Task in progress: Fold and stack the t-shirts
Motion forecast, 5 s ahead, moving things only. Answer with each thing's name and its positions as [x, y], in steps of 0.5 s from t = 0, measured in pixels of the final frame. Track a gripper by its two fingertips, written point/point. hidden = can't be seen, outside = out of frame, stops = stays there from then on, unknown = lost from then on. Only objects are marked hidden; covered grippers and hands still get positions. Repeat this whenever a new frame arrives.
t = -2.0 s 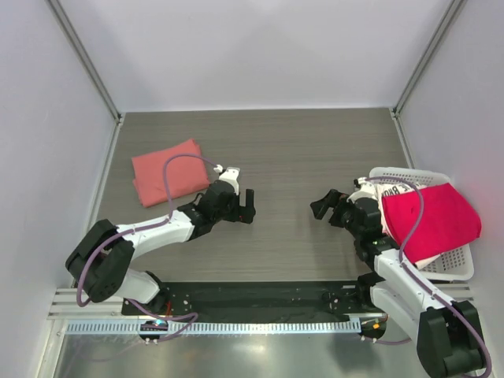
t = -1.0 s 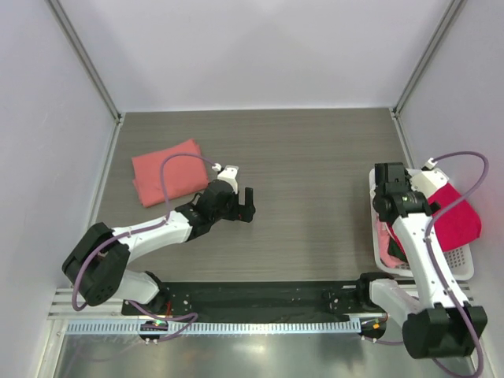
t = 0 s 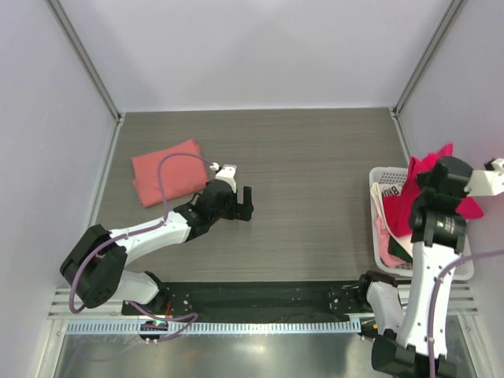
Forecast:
bright red t-shirt: [429, 193] [367, 97] [304, 150] [283, 200] [276, 201] [276, 201] [276, 201] [276, 201] [276, 201] [276, 201] [271, 201]
folded salmon t-shirt: [169, 172] [169, 172] [169, 172] [169, 172] [169, 172] [168, 172] [156, 173] [144, 175] stops
robot's left gripper: [228, 203]/[252, 207] [226, 202]/[251, 206] [219, 202]/[245, 205] [213, 200]/[239, 200] [227, 172]/[253, 168] [210, 178]/[232, 169] [191, 186]/[212, 174] [201, 203]/[224, 193] [234, 201]/[259, 202] [261, 199]/[285, 213] [275, 206]/[275, 206]
robot's right gripper: [434, 172]/[434, 172] [409, 55]/[409, 55] [302, 105]/[302, 105] [302, 164]/[319, 171] [303, 190]/[313, 192] [301, 193]/[308, 194] [301, 191]/[308, 192] [298, 193]/[308, 194] [317, 193]/[328, 196] [321, 200]/[322, 200] [323, 198]/[323, 199]

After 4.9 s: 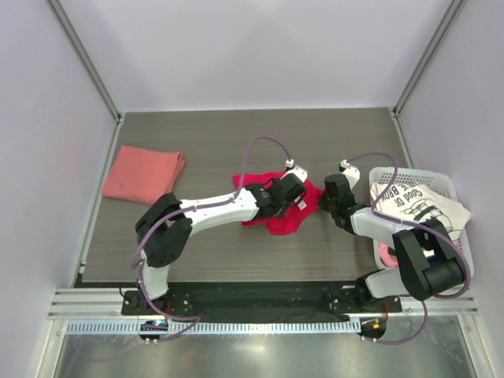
bright red t-shirt: [276, 201] [259, 200] [250, 203] [242, 172] [262, 174] [281, 197] [282, 202] [265, 192] [242, 182] [249, 213] [253, 234]
robot's left gripper: [274, 204]/[280, 208] [223, 182]/[223, 182] [201, 188]/[201, 188] [181, 167]/[181, 167] [153, 176]/[181, 168] [204, 198]/[230, 194] [223, 202]/[245, 199] [231, 195]/[232, 195] [189, 193]/[218, 190] [183, 206]/[213, 202] [187, 196]/[208, 189]
robot's right gripper: [322, 199]/[323, 199] [327, 196]/[327, 196] [321, 194]/[321, 194] [303, 123]/[303, 123] [307, 135]/[307, 135] [322, 175]/[323, 175] [324, 200]/[324, 200] [319, 198]/[319, 199] [326, 187]/[326, 187] [337, 193]/[337, 193] [343, 200]/[343, 200]

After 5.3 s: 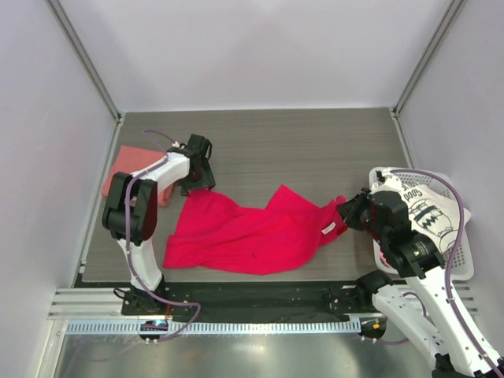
bright red t-shirt: [252, 235] [252, 235] [255, 234] [260, 235] [261, 235] [261, 235] [252, 216] [241, 203] [248, 200] [258, 196] [257, 196]
robot's left gripper: [191, 195]/[209, 189] [194, 191]/[196, 190] [188, 178]/[189, 178] [186, 198]/[186, 198] [187, 210]/[188, 210] [187, 210]/[188, 209] [183, 196]/[183, 196] [170, 186]/[170, 186] [168, 179]/[168, 179] [174, 199]/[174, 199] [168, 196]/[168, 196]
robot's right gripper: [339, 207]/[339, 207] [339, 212]/[342, 213] [321, 209]/[339, 216] [297, 191]/[313, 194] [283, 192]/[299, 193] [289, 186]/[289, 186] [312, 146]/[312, 146] [321, 142]/[321, 142] [327, 137]/[327, 137] [273, 114]/[283, 116] [307, 169]/[333, 176]

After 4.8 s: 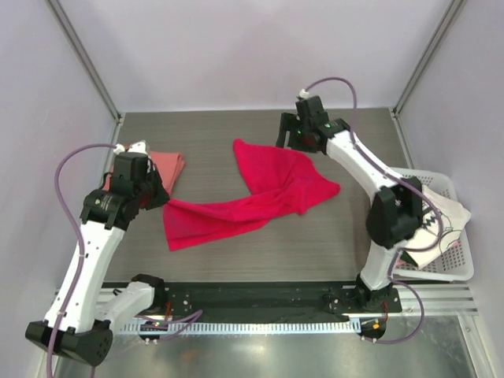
robot's left gripper: [167, 195]/[168, 195] [171, 204]/[172, 204] [176, 206]/[176, 206] [176, 206]/[176, 206] [183, 207]/[183, 207] stops
robot's right gripper: [278, 144]/[300, 148] [331, 191]/[341, 196] [331, 189]/[341, 196] [333, 191]/[333, 191] [333, 190]/[342, 195] [333, 193]/[335, 194] [340, 186]/[346, 190] [329, 191]/[338, 196] [330, 187]/[333, 189] [335, 188]/[335, 188] [332, 186]/[342, 192]

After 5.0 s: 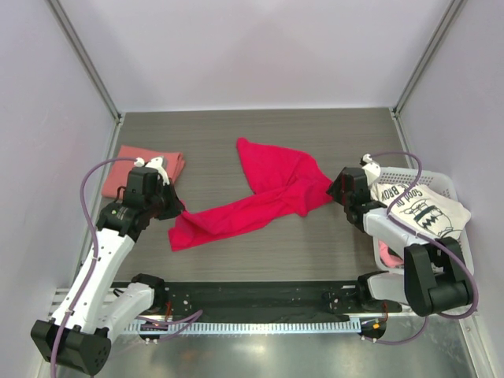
bright red t-shirt: [258, 197] [258, 197] [258, 197] [260, 197] [261, 197] [267, 200] [271, 201] [272, 202] [272, 202] [271, 198] [269, 194]
robot's left gripper: [184, 207]/[184, 207] [184, 207]/[184, 206] [184, 207]/[184, 206] [184, 207]/[184, 207] [187, 213]/[207, 213] [177, 220]/[203, 217] [184, 236]/[203, 231] [188, 250]/[206, 243] [195, 251]/[206, 247] [199, 249]/[200, 249] [191, 219]/[191, 219]
robot's right gripper: [332, 186]/[342, 193] [328, 190]/[340, 197] [335, 190]/[335, 190] [340, 186]/[340, 187] [340, 189]/[340, 189] [373, 176]/[373, 176] [373, 185]/[373, 185] [368, 189]/[368, 189] [366, 189]/[366, 189] [365, 189]/[365, 189] [358, 175]/[358, 175]

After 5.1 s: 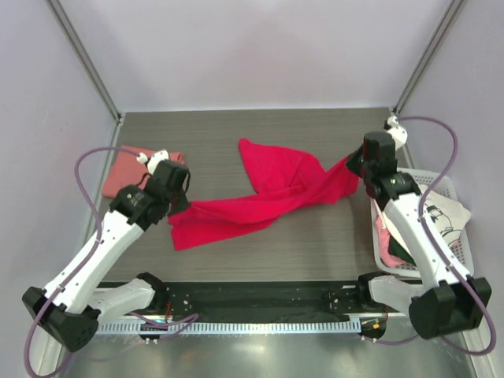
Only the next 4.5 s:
bright red t-shirt: [269, 193] [271, 166] [283, 189] [296, 233] [288, 214] [281, 198] stops
robot's left gripper: [182, 203]/[183, 203] [142, 142]/[142, 141] [81, 162]/[81, 162] [179, 179]/[179, 179] [196, 155]/[196, 155] [178, 150]/[197, 133] [166, 202]/[184, 188] [179, 210]/[191, 201] [187, 200]/[187, 200] [175, 204]/[175, 204]
robot's right gripper: [351, 158]/[351, 158] [369, 103]/[369, 103] [499, 145]/[499, 145] [368, 115]/[368, 115] [333, 121]/[333, 121] [324, 116]/[338, 127] [327, 196]/[342, 204] [325, 224]/[339, 232] [326, 231]/[342, 240] [321, 240]/[338, 248]

